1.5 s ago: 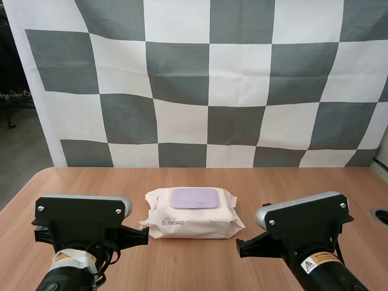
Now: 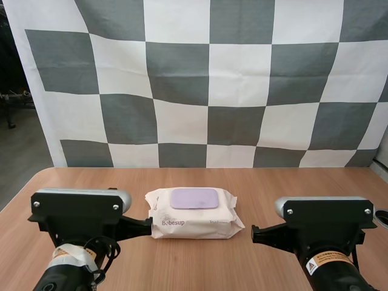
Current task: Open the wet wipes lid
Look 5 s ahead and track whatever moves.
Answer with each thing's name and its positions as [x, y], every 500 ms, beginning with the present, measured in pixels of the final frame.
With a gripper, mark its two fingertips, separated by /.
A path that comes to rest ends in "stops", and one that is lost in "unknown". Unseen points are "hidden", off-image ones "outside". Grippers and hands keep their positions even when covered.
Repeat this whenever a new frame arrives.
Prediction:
robot's left gripper: [114, 194]/[114, 194] [97, 149]/[97, 149] [62, 110]/[62, 110] [19, 71]/[19, 71] outside [70, 49]/[70, 49] [115, 168]/[115, 168] [113, 192]/[113, 192] [142, 216]/[142, 216] [135, 200]/[135, 200] [133, 204]/[143, 210]
robot's right gripper: [292, 207]/[292, 207] [293, 172]/[296, 172] [290, 135]/[306, 130] outside outside [309, 63]/[309, 63] [276, 148]/[276, 148] [275, 171]/[275, 171] [292, 184]/[292, 184] [286, 179]/[286, 179] [283, 180]/[283, 180]

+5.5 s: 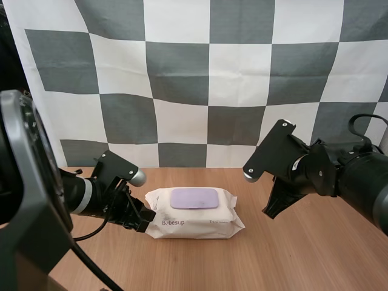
robot's left gripper: [142, 208]/[154, 217] [149, 217]/[160, 225] [155, 212]/[165, 220] [152, 212]/[163, 221] [161, 221]/[171, 228] [163, 221]/[164, 222] [171, 222]/[171, 222] [171, 224]/[171, 224] stops
robot's right gripper: [283, 180]/[283, 180] [283, 179]/[283, 179] [283, 177]/[283, 177] [283, 177]/[283, 177] [283, 178]/[283, 178] [283, 177]/[283, 177] [237, 189]/[237, 188] [224, 215]/[225, 196] [210, 214]/[210, 195] [204, 210]/[204, 192] [202, 212]/[203, 194]

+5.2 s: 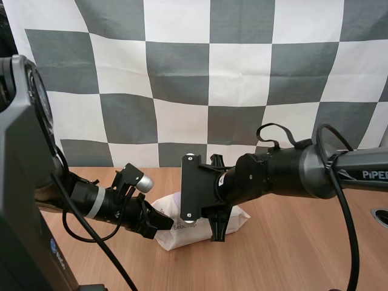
wet wipes pack: [198, 216] [198, 216] [197, 214] [195, 210] [200, 206] [206, 205] [209, 212] [209, 211] [210, 211] [211, 211] [207, 214]
purple flip lid: [198, 198] [198, 198] [195, 193] [191, 188] hidden hidden hidden hidden hidden hidden hidden
robot's left gripper: [171, 225]/[171, 225] [171, 225]/[171, 225] [170, 225]/[170, 225] [167, 228]/[167, 228] [165, 234]/[165, 234] [165, 229]/[165, 229] [158, 214]/[166, 223] [160, 209]/[171, 218] [161, 203]/[173, 214] [173, 206]/[184, 218] [176, 221]/[176, 221]
robot's right gripper: [202, 211]/[203, 194] [204, 210]/[204, 197] [202, 201]/[202, 196] [197, 185]/[198, 181] [206, 167]/[206, 165] [210, 186]/[210, 184] [217, 208]/[217, 208] [216, 206]/[216, 206] [216, 199]/[216, 199] [216, 198]/[216, 197] [215, 197]/[215, 196]

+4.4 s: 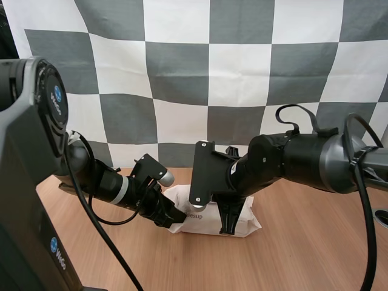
wet wipes pack: [212, 210] [208, 213] [205, 215] [205, 212] [205, 211] [205, 210] [205, 210] stops
purple flip lid: hidden hidden [204, 196] [205, 193] [205, 192] [204, 190] [203, 183] [201, 175] [198, 172] [196, 174] [194, 177]
robot's left gripper: [173, 207]/[184, 219] [176, 218]/[176, 218] [179, 230]/[179, 230] [176, 223]/[176, 223] [177, 221]/[177, 221] [176, 221]/[176, 221] [176, 222]/[176, 222] [176, 223]/[176, 224] [176, 224]/[176, 224] [173, 222]/[174, 223] [171, 224]/[174, 229]
robot's right gripper: [216, 198]/[216, 197] [215, 195]/[215, 195] [213, 210]/[216, 191] [216, 209]/[217, 191] [213, 202]/[215, 186] [214, 194]/[214, 193] [210, 183]/[211, 182] [204, 168]/[204, 168] [211, 158]/[211, 158] [212, 164]/[212, 164] [210, 163]/[210, 163]

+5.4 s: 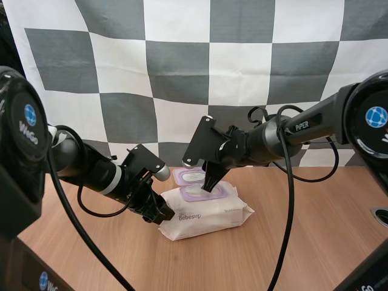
robot's left gripper: [160, 203]/[173, 217] [141, 161]/[154, 171] [121, 116]/[121, 116] [66, 134]/[66, 134] [89, 188]/[89, 188] [107, 190]/[107, 190] [126, 202]/[126, 202] [120, 208]/[120, 208] [111, 207]/[111, 207] stops
robot's right gripper: [208, 169]/[215, 155] [213, 131]/[220, 123] [247, 111]/[247, 111] [289, 113]/[289, 112] [280, 161]/[280, 161] [289, 193]/[289, 193] [275, 207]/[275, 207] [288, 199]/[288, 199] [281, 217]/[281, 217] [291, 199]/[291, 199] [289, 197]/[289, 197]

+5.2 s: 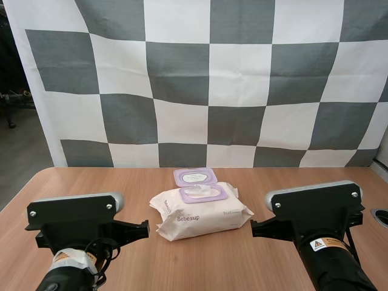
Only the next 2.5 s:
robot's right gripper: [291, 196]/[291, 196] [299, 192]/[299, 192] [298, 202]/[298, 202] [295, 204]/[295, 204] [285, 202]/[285, 202] [290, 198]/[290, 198]

